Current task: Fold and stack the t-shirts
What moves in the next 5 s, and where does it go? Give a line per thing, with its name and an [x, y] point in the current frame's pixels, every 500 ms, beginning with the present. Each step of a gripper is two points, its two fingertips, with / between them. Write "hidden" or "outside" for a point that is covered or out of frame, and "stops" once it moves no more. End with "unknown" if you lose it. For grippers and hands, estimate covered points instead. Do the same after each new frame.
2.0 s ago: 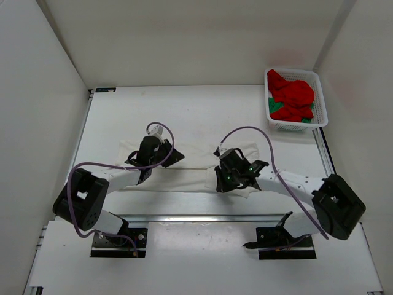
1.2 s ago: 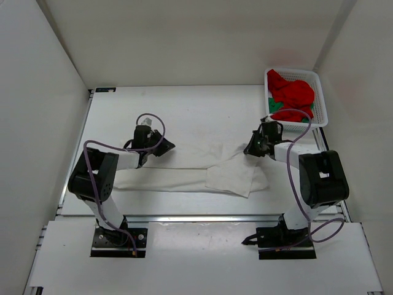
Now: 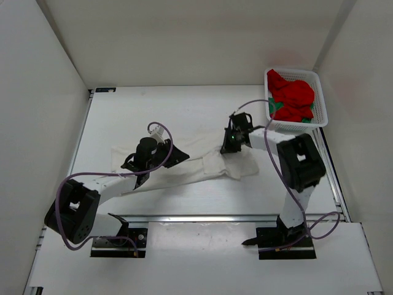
white t-shirt: [186, 162] [180, 150] [174, 140] [174, 140] [174, 140] [182, 142] [197, 146] [199, 146] [200, 146] [204, 147] [203, 149]
robot's left gripper: [187, 156]/[188, 155] [177, 164]/[179, 163] [170, 165]/[172, 165] [171, 152]/[172, 152] [161, 145]/[162, 145] [165, 149]/[166, 148] [178, 168]/[181, 168] [155, 174]/[162, 173] [153, 179]/[160, 177] [165, 189]/[173, 190] [169, 195]/[169, 195]
robot's right gripper: [221, 151]/[223, 151] [209, 107]/[211, 108] [218, 77]/[220, 77] [195, 161]/[200, 161] [161, 169]/[167, 169] [176, 172]/[177, 172] [223, 170]/[229, 173] [210, 200]/[217, 200] [215, 200]/[216, 200] [224, 202]/[230, 203] [219, 204]/[220, 204]

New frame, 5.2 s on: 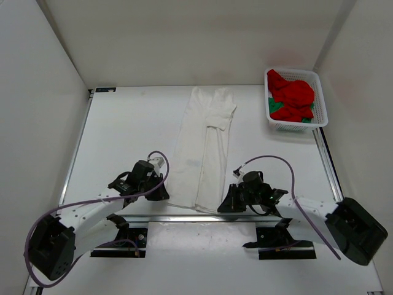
white t-shirt: [203, 149] [203, 146] [206, 134] [207, 129] [207, 128] [207, 128] [206, 138] [205, 141] stops
robot's left gripper: [168, 196]/[168, 196] [169, 194]/[169, 194] [179, 142]/[179, 142] [185, 125]/[185, 125] [181, 120]/[183, 119] [190, 146]/[191, 145] [184, 170]/[184, 170] [188, 168]/[188, 168] [185, 178]/[186, 178] [184, 173]/[184, 173] [176, 178]/[177, 178]
robot's right gripper: [218, 210]/[219, 210] [225, 205]/[226, 206] [233, 152]/[234, 152] [234, 135]/[234, 136] [232, 128]/[236, 131] [222, 147]/[223, 147] [226, 168]/[227, 169] [215, 159]/[217, 159] [204, 149]/[205, 149] [210, 135]/[211, 135] [224, 175]/[225, 175]

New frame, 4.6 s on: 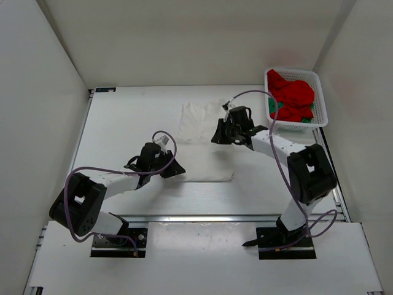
white t-shirt: [204, 142] [204, 142] [204, 142] [204, 143] [204, 159] [207, 144] [208, 133] [208, 131] stops
robot's left gripper: [184, 171]/[185, 171] [174, 180]/[176, 180] [172, 180]/[177, 178] [177, 179]/[177, 179] [173, 192]/[173, 192] [177, 149]/[177, 149] [179, 112]/[179, 112] [176, 108]/[179, 107] [185, 137]/[186, 136] [174, 136]/[183, 130] [192, 125]/[192, 125]
robot's right gripper: [212, 141]/[213, 141] [225, 178]/[227, 178] [227, 176]/[236, 178] [226, 177]/[228, 177] [222, 198]/[224, 198] [231, 146]/[232, 146] [228, 110]/[229, 110] [224, 110]/[225, 110] [225, 141]/[226, 141] [221, 131]/[229, 134] [219, 139]/[226, 141]

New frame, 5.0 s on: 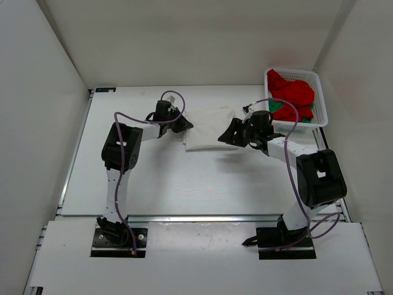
white t-shirt: [210, 129] [161, 120] [113, 111] [109, 108] stops
red t-shirt: [291, 98] [291, 98] [291, 98] [291, 98] [291, 98] [291, 98] [291, 98] [280, 88] [229, 78] [228, 157] [231, 158]
robot's left gripper: [192, 126]/[192, 126] [117, 116]/[117, 116] [102, 125]/[102, 125] [100, 125]/[99, 112] [117, 128]/[119, 113] [201, 155]/[201, 155] [200, 166]/[201, 166] [196, 164]/[198, 164] [175, 156]/[177, 155] [159, 152]/[161, 149] [201, 153]/[209, 154]
robot's right gripper: [219, 139]/[226, 141] [216, 141]/[223, 142] [210, 152]/[217, 153] [211, 154]/[219, 156] [216, 134]/[217, 134] [291, 94]/[294, 96] [295, 98]/[301, 102] [289, 81]/[291, 82] [268, 18]/[270, 17] [232, 96]/[233, 97] [230, 106]/[231, 106]

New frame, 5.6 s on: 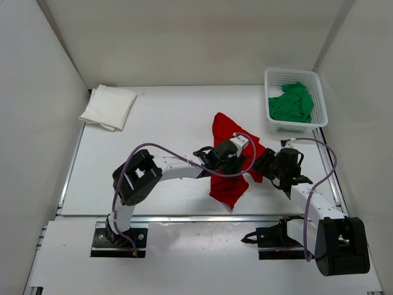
red t-shirt: [233, 159] [230, 158] [222, 152] [195, 127] [193, 127] [186, 122] [179, 118] [180, 136] [181, 131] [182, 125] [182, 125]
robot's left gripper: [229, 164]/[240, 171] [229, 167]/[229, 167] [211, 148]/[211, 148] [150, 105]/[150, 105] [150, 100]/[151, 100] [158, 80]/[158, 80] [146, 77]/[146, 77] [141, 91]/[141, 91] [154, 89]/[161, 85] [140, 131]/[142, 129] [132, 150]/[136, 145]
robot's right gripper: [250, 163]/[257, 168] [255, 169]/[261, 172] [247, 138]/[249, 138] [256, 89]/[258, 89] [259, 97]/[260, 97] [240, 119]/[241, 120] [244, 113]/[245, 113] [242, 115]/[243, 115] [240, 118]/[241, 118] [241, 129]/[242, 129] [237, 133]/[238, 133]

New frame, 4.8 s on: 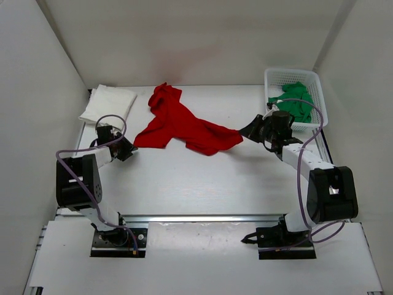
red t-shirt: [182, 125] [182, 125] [182, 125] [184, 129] [187, 135] [189, 137] [193, 133] [198, 125] [202, 116] [201, 76] [200, 49]
robot's left gripper: [132, 152]/[136, 148] [131, 146]/[134, 143] [136, 143]/[136, 143] [131, 131]/[131, 131] [133, 140]/[133, 140] [144, 139]/[144, 139] [149, 138]/[149, 138] [114, 71]/[114, 71] [115, 62]/[115, 62] [132, 45]/[132, 45] [89, 18]/[89, 18]
robot's right gripper: [239, 131]/[240, 132] [236, 133]/[237, 134] [236, 135]/[237, 135] [242, 136]/[243, 137] [246, 162]/[252, 165] [244, 167]/[251, 170] [249, 167]/[250, 168] [274, 79]/[276, 80] [275, 52]/[277, 52] [259, 51]/[261, 51] [280, 21]/[282, 21]

